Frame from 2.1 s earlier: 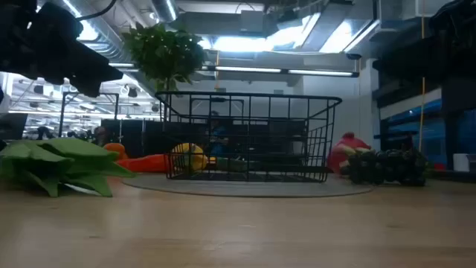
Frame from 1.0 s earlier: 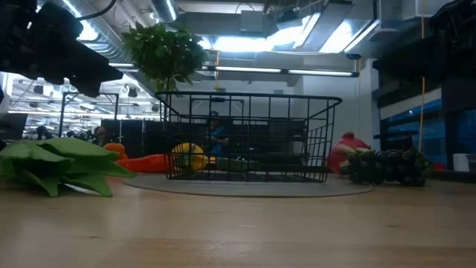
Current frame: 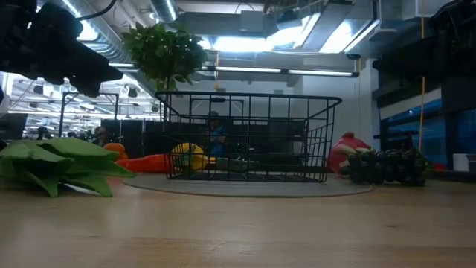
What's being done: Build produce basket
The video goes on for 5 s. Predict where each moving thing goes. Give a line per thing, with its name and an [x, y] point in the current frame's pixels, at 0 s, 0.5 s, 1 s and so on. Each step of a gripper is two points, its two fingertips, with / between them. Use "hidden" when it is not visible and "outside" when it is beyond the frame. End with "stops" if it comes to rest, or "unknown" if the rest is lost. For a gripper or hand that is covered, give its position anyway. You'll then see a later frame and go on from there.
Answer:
robot's left gripper: [122, 74]/[110, 64] [122, 74]/[110, 64] [122, 74]/[109, 64] [123, 73]/[111, 63] [125, 72]/[115, 63] [125, 72]/[115, 63] [126, 72]/[117, 65] [128, 75]/[121, 68] [130, 77]/[125, 70] stops
robot's right gripper: [378, 64]/[371, 69] [378, 64]/[371, 69] [378, 64]/[371, 69] [378, 64]/[371, 69] [378, 64]/[371, 69] [378, 64]/[371, 69] [385, 18]/[378, 29] [377, 19]/[380, 27] [360, 77]/[368, 83] [384, 127]/[387, 131] [386, 150]/[384, 151]

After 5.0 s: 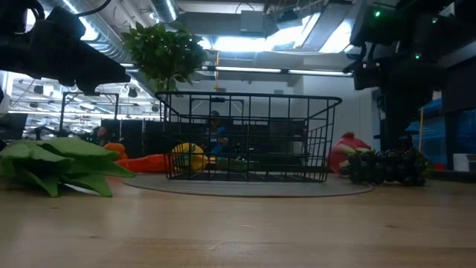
dark grape bunch: [388, 167] [400, 168] [406, 169] [416, 160] [388, 108] [295, 47] [274, 107] [273, 162] stops
robot's right gripper: [386, 150]/[384, 151] [396, 180]/[393, 178] [403, 186]/[399, 183] [423, 178]/[423, 178] [389, 90]/[389, 90] [295, 36]/[295, 36] [271, 43]/[272, 42] [277, 45]/[283, 39] [332, 80]/[342, 74] [364, 120]/[373, 113] [346, 131]/[356, 126]

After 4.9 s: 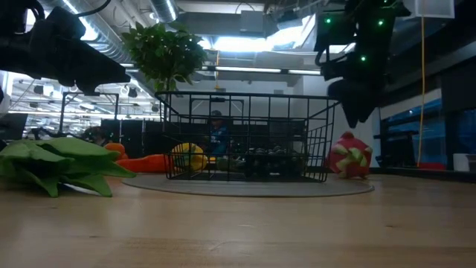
pink dragon fruit: [350, 156] [350, 156] [350, 157] [365, 157] [391, 157] [417, 156] stops
robot's left gripper: [130, 77]/[125, 71] [130, 77]/[125, 71] [130, 77]/[125, 71] [130, 77]/[125, 71] [130, 77]/[125, 71] [130, 77]/[125, 71] [130, 74]/[125, 68] [125, 58]/[113, 47] [129, 74]/[129, 64] [135, 72]/[140, 64] [101, 130]/[111, 134]
robot's right gripper: [348, 130]/[358, 125] [342, 138]/[354, 134] [343, 143]/[353, 139] [349, 140]/[349, 139] [400, 125]/[400, 125] [415, 126]/[417, 125] [407, 99]/[409, 99] [347, 60]/[349, 59] [359, 53]/[361, 52] [338, 76]/[340, 75] [333, 77]/[334, 77]

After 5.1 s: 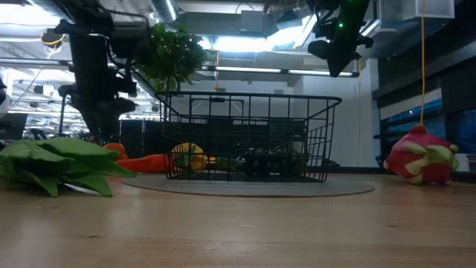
orange fruit cluster: [109, 157] [109, 157] [109, 157] [109, 161] [109, 162] [130, 117] [208, 46] [212, 85] [216, 124] [219, 162] [219, 162]
robot's left gripper: [99, 132]/[108, 137] [100, 133]/[108, 138] [102, 138]/[111, 145] [93, 156]/[102, 166] [94, 159]/[99, 166] [125, 115]/[131, 118] [210, 59]/[214, 54] [202, 69]/[208, 65] [130, 96]/[135, 97] [111, 116]/[121, 118] [117, 155]/[125, 158]

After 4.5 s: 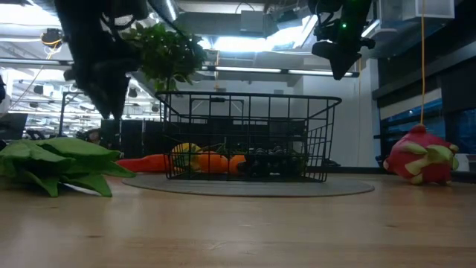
plush carrot: [158, 163] [158, 163] [158, 163] [155, 152] [150, 134] [184, 68] [206, 69] [221, 117] [235, 165] stops
robot's left gripper: [111, 116]/[121, 118] [117, 155]/[125, 158] [107, 173]/[116, 176] [112, 173]/[113, 173] [130, 136]/[131, 136] [171, 62]/[172, 62] [203, 67]/[203, 67] [218, 78]/[221, 72] [188, 80]/[191, 76] [176, 59]/[180, 55] [176, 59]/[180, 56]
robot's right gripper: [336, 81]/[338, 81] [335, 82]/[336, 81] [335, 82]/[336, 81] [335, 82]/[337, 82] [336, 82]/[337, 82] [335, 82]/[337, 82] [335, 82]/[337, 82] [337, 83]/[338, 82] [337, 84]/[338, 84] [382, 67]/[383, 68] outside

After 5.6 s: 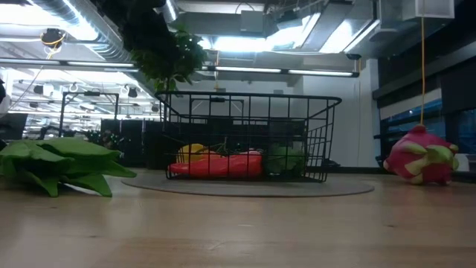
orange fruit cluster: hidden hidden hidden hidden hidden [366, 48] [286, 72] [228, 104] [193, 149] [193, 159] [193, 159]
robot's right gripper: outside outside outside outside outside [336, 27]/[336, 27] [281, 85]/[281, 85] [222, 90]/[222, 91] [214, 91]/[220, 97] [259, 62]/[265, 56] [251, 57]/[258, 60]

